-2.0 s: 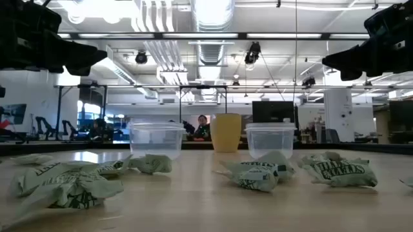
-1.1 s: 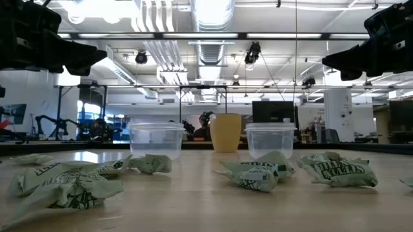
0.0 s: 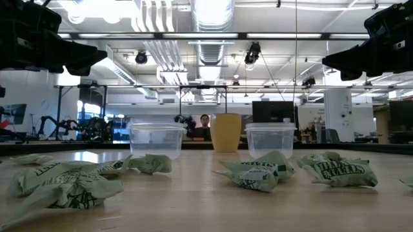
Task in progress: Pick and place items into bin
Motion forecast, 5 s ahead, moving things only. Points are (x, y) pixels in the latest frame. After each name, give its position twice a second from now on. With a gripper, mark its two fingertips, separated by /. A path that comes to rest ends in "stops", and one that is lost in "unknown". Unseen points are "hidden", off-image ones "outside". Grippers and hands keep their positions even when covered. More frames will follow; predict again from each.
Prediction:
robot's left gripper: (106, 65)/(98, 62) (106, 63)/(98, 61) (107, 31)/(100, 24) (104, 12)/(97, 3) outside outside (128, 18)/(121, 11) (107, 67)/(100, 60) (83, 99)/(75, 93) (55, 121)/(46, 120) (41, 140)/(32, 140)
robot's right gripper: (324, 61)/(322, 62) (323, 44)/(321, 46) (325, 29)/(323, 32) (331, 6)/(329, 9) outside outside outside (280, 24)/(279, 25) (282, 35)/(281, 35) stops

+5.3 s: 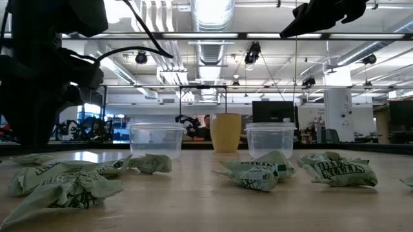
pale green wrapped candy: (32, 159) (29, 160) (26, 160) (27, 160) (32, 159) (78, 130) (135, 92) (148, 111) (157, 142) (162, 155) (162, 155)
robot's left gripper: (38, 145)/(28, 146) (41, 155)/(26, 159) (30, 157)/(18, 158) (33, 160)/(27, 161) (38, 161)/(37, 161) (71, 129)/(71, 129) (138, 86)/(138, 86) (156, 121)/(156, 121) (159, 108)/(157, 112) (162, 81)/(160, 83) (162, 79)/(161, 81)
robot's right gripper: (283, 37)/(281, 38) (283, 37)/(281, 38) (284, 41)/(282, 41) (285, 47)/(283, 47) (284, 46)/(282, 46) (283, 45)/(282, 45) (283, 46)/(282, 47) (284, 48)/(282, 48) (292, 50)/(289, 51) (333, 82)/(329, 84) (390, 104)/(383, 106)

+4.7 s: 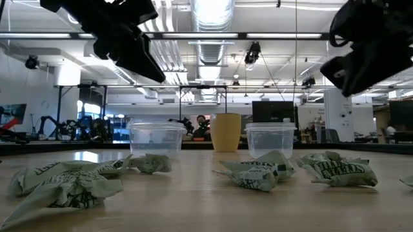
pale green wrapped candy: hidden hidden hidden hidden hidden hidden hidden (282, 90) (276, 104) (271, 133) (272, 156)
robot's left gripper: (162, 78)/(161, 80) (163, 77)/(162, 79) (165, 74)/(165, 76) (165, 76)/(164, 78) (164, 76)/(164, 78) (163, 79)/(162, 81) (162, 79)/(162, 81) (161, 81)/(160, 83) (161, 81)/(160, 83) (161, 81)/(160, 83) (112, 102)/(106, 102)
robot's right gripper: (357, 97)/(352, 99) outside/(405, 114) outside outside outside outside (398, 131)/(398, 131) (299, 89)/(299, 89) (276, 103)/(276, 103) (270, 114)/(269, 113) (270, 96)/(267, 94)

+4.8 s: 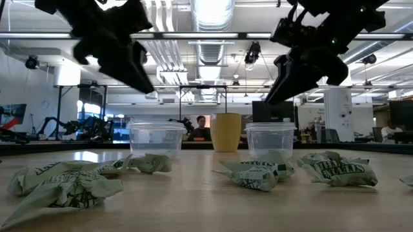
pale green wrapped candy: hidden hidden hidden hidden hidden hidden hidden hidden hidden (110, 82) (143, 93)
robot's left gripper: (146, 92)/(142, 93) (64, 100)/(55, 97) outside outside outside outside outside outside outside (109, 88)/(109, 88) (160, 89)/(160, 89)
robot's right gripper: (270, 102)/(268, 101) (268, 94)/(265, 92) stops

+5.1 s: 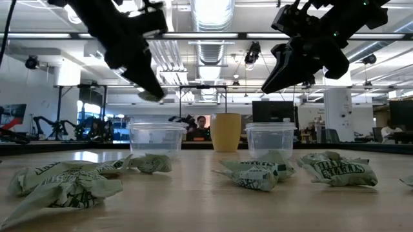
pale green wrapped candy: (152, 95) (158, 113) (158, 142) (157, 148) stops
pale green wrapped candy: (332, 159) (332, 159) (332, 159) (332, 159) (332, 159) (346, 160) (363, 161) (364, 161) (367, 160) (366, 160) (352, 151)
robot's left gripper: (160, 98)/(160, 98) (162, 117)/(162, 118) (167, 110)/(166, 113) (165, 94)/(165, 97) stops
robot's right gripper: (265, 92)/(264, 91) (265, 92)/(264, 91) (267, 94)/(266, 93) (327, 116)/(322, 116) (332, 141)/(326, 140) (346, 163)/(340, 162) (347, 134)/(343, 133) (373, 147)/(360, 144) (381, 164)/(358, 158) (377, 164)/(366, 162) (367, 159)/(367, 159)

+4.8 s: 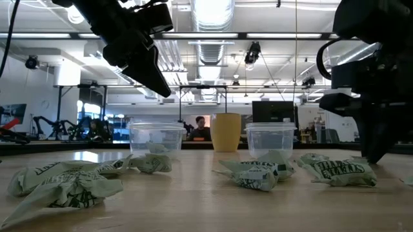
pale green wrapped candy: (365, 160) (333, 137) (300, 114) (274, 102) (271, 134) (270, 153) stops
robot's left gripper: (166, 93)/(166, 95) (167, 90)/(167, 93) (167, 90)/(167, 92) (167, 90)/(167, 92) (168, 89)/(168, 91) (153, 87)/(152, 87) (78, 80)/(70, 75) outside outside outside outside
robot's right gripper: (368, 162)/(368, 161) (352, 135)/(352, 135) (283, 72)/(283, 72) (270, 105)/(270, 105) (266, 110)/(264, 109) (267, 102)/(264, 100) (271, 105)/(268, 103) (274, 107)/(270, 105) stops

